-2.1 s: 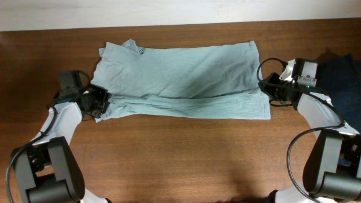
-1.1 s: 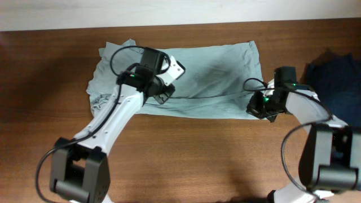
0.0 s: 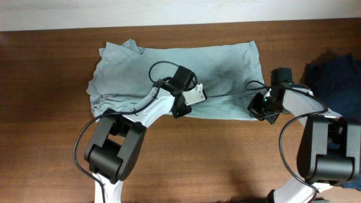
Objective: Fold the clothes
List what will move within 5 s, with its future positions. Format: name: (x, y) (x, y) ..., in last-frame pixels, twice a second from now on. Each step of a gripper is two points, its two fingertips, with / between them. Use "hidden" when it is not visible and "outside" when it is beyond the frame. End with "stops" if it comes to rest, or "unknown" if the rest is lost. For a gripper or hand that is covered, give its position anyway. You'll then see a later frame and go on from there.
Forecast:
robot's left gripper: (182, 103)/(182, 104) (173, 87)/(174, 88) (149, 86)/(152, 90) (136, 99)/(138, 100) (113, 81)/(114, 82) (132, 97)/(133, 98) (127, 94)/(128, 94) (108, 85)/(110, 86) (118, 101)/(123, 102) (112, 113)/(114, 113) (98, 121)/(103, 120)
robot's right gripper: (251, 115)/(251, 115) (253, 117)/(253, 117) (254, 118)/(254, 118) (254, 118)/(255, 118) (254, 118)/(255, 118) (255, 119)/(255, 119) (255, 119)/(255, 119) (255, 119)/(255, 119) (256, 119)/(256, 119) (257, 119)/(257, 119) (262, 118)/(269, 122)

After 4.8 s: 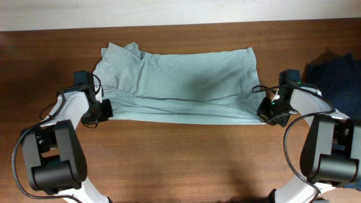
robot's left gripper: (101, 118)/(104, 117) (88, 121)/(99, 118) (105, 98)/(108, 98) (101, 102)/(114, 101) (92, 89)/(110, 89) (96, 93)/(115, 92) (78, 44)/(101, 44) (103, 86)/(110, 85) (109, 100)/(115, 100) (102, 111)/(115, 109) (110, 110)/(120, 109)
robot's right gripper: (262, 120)/(263, 121) (260, 100)/(267, 104) (243, 103)/(244, 104) (252, 100)/(256, 102) (251, 100)/(260, 104) (245, 102)/(259, 108) (251, 63)/(273, 69) (247, 88)/(255, 91) (246, 99)/(256, 100) (234, 103)/(251, 106) (241, 111)/(242, 112)

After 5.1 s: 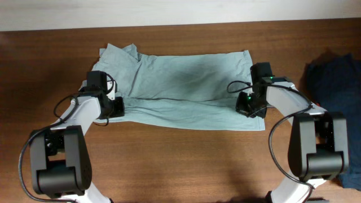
light teal t-shirt: (175, 90) (178, 99) (179, 109) (179, 112) (179, 112) (180, 112) (185, 112) stops
robot's left gripper: (110, 110)/(120, 109) (113, 117)/(117, 116) (119, 147)/(121, 146) (103, 99)/(118, 95) (111, 86)/(119, 85) (111, 94)/(118, 92) (105, 83)/(120, 80) (107, 58)/(122, 59) (130, 63)/(141, 67) (124, 68)/(134, 71) (130, 70)/(130, 70)
robot's right gripper: (241, 112)/(242, 113) (246, 122)/(247, 122) (268, 139)/(268, 139) (251, 86)/(257, 87) (235, 80)/(238, 80) (249, 88)/(250, 88) (250, 84)/(259, 88) (244, 76)/(254, 80) (239, 82)/(249, 86) stops

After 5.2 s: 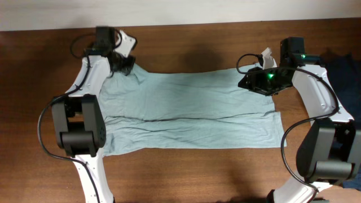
robot's left gripper: (128, 60)/(128, 60) (136, 75)/(136, 75) (128, 90)/(137, 93) (116, 76)/(128, 79) (109, 67)/(125, 69) (122, 72)/(128, 73) (121, 57)/(121, 57) (117, 67)/(118, 68) (113, 58)/(130, 61) (133, 69)/(139, 70) (129, 65)/(129, 65)

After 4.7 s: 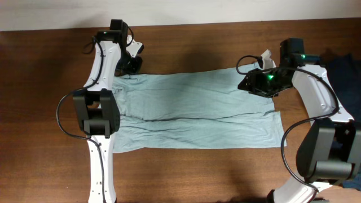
robot's left gripper: (135, 71)/(135, 71) (129, 74)/(131, 75) (130, 78)/(133, 79) (95, 64)/(115, 67) (96, 68)/(111, 74) (110, 64)/(122, 71) (116, 67)/(119, 69) (112, 62)/(112, 62) (117, 70)/(117, 70) (131, 79)/(131, 79) (134, 91)/(143, 93)

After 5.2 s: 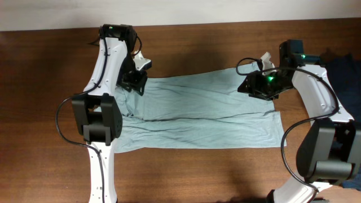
robot's left gripper: (131, 90)/(142, 94) (66, 61)/(93, 63) (110, 81)/(128, 82) (120, 83)/(134, 84) (128, 84)/(132, 84) (135, 83)/(139, 84) (115, 78)/(133, 80) (125, 85)/(134, 86) (125, 79)/(132, 80) (119, 75)/(132, 78) (124, 80)/(130, 81)

